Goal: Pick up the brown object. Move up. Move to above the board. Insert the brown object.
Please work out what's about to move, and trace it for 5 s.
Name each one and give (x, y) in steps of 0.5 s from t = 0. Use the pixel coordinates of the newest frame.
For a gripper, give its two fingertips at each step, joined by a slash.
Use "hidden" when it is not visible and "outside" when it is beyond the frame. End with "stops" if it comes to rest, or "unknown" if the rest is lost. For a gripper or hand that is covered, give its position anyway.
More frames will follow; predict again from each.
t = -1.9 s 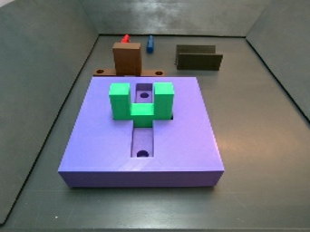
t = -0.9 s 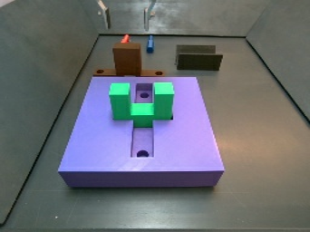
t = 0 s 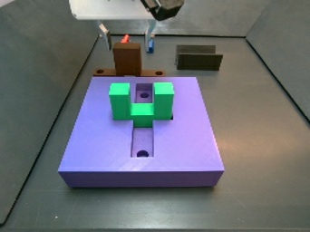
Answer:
brown T-shaped block with two holes: (128, 66) (128, 66) (129, 66) (128, 66) (127, 66) (127, 65) (125, 51) (121, 10) hidden hidden (145, 1)
gripper: (146, 49)/(111, 49) (146, 60)/(112, 60) (146, 60)/(112, 59) (135, 60)/(120, 60) (133, 60)/(118, 60) (134, 59)/(119, 59) (132, 41)/(116, 41) outside outside outside outside

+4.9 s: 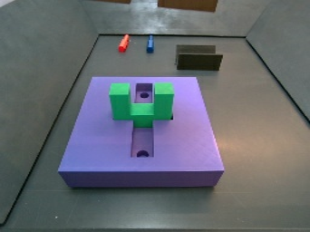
brown T-shaped block with two holes: (148, 1) (133, 1) (141, 3) (144, 20) (143, 44) (136, 63) (136, 81) (139, 95) (140, 102) (140, 106) (141, 110)
gripper: outside outside outside outside (141, 21)/(135, 14) (133, 44)/(136, 32) (135, 66)/(138, 54) (137, 75)/(139, 63) (139, 88)/(141, 75) (139, 91)/(140, 79) (139, 92)/(140, 79)

